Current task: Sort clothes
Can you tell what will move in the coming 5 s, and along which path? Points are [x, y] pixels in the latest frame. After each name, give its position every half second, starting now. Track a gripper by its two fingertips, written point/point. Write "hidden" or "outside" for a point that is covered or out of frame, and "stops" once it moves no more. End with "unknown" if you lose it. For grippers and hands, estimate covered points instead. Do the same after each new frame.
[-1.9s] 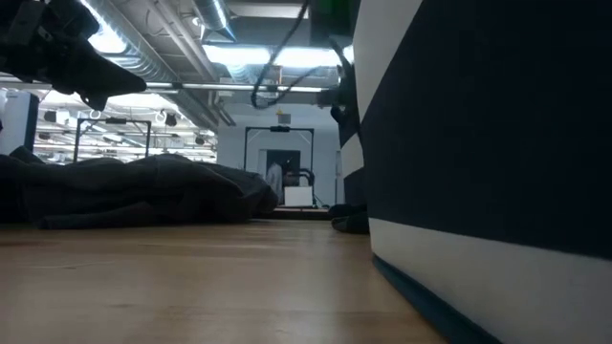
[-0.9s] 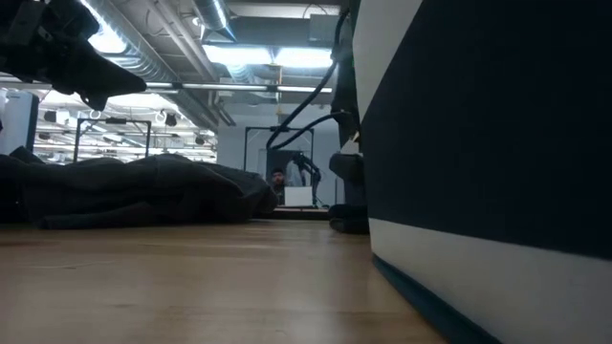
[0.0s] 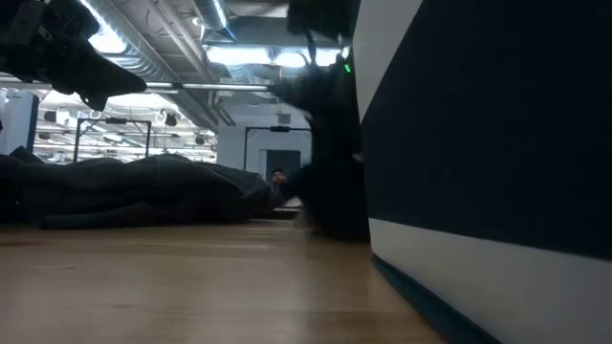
left gripper: [146, 87]/[143, 83] [146, 87]/[143, 83] [146, 87]/[143, 83] [146, 87]/[143, 83] [146, 87]/[143, 83] [146, 85]/[143, 81] [146, 84]/[143, 80] [149, 74]/[146, 70] [172, 60]/[168, 56] [200, 81]/[197, 76] [199, 131]/[201, 123]

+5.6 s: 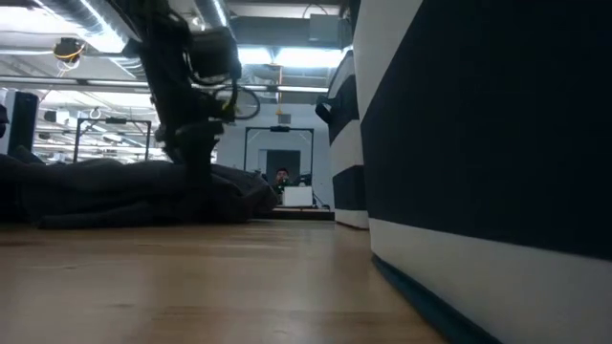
dark gray garment: [134, 191] [126, 192] [121, 193] [151, 169] [186, 137] [240, 76] [295, 21] [341, 32] [350, 57] [348, 67] [349, 68]
left gripper: [198, 190]/[207, 179] [182, 215]/[196, 203] [178, 216]/[185, 212] [191, 153]/[198, 149] [209, 90]/[215, 86] [230, 49]/[236, 45] outside outside [361, 10]/[357, 5] [362, 17]/[359, 10] [331, 19]/[339, 8]

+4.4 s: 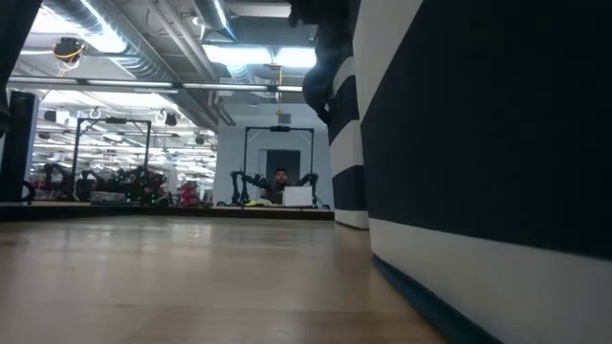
dark gray garment: [348, 67] [348, 67] [350, 81] hidden hidden hidden hidden hidden hidden hidden hidden
left gripper: [369, 17]/[363, 11] [333, 16]/[340, 5] outside outside [278, 28]/[285, 16] [273, 30]/[281, 18] [262, 23]/[264, 14] [237, 15]/[234, 11] [213, 21]/[210, 17] [205, 19]/[202, 15] [205, 22]/[202, 18]

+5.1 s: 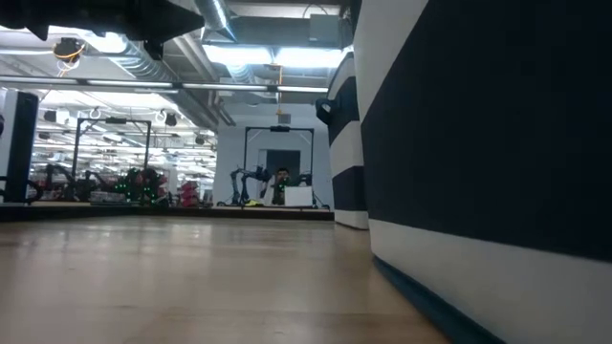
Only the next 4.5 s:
left gripper: [205, 23]/[202, 19] [204, 34]/[201, 30] [200, 51]/[197, 47] [181, 90]/[178, 86] [172, 108]/[169, 104] [168, 103]/[166, 99] stops

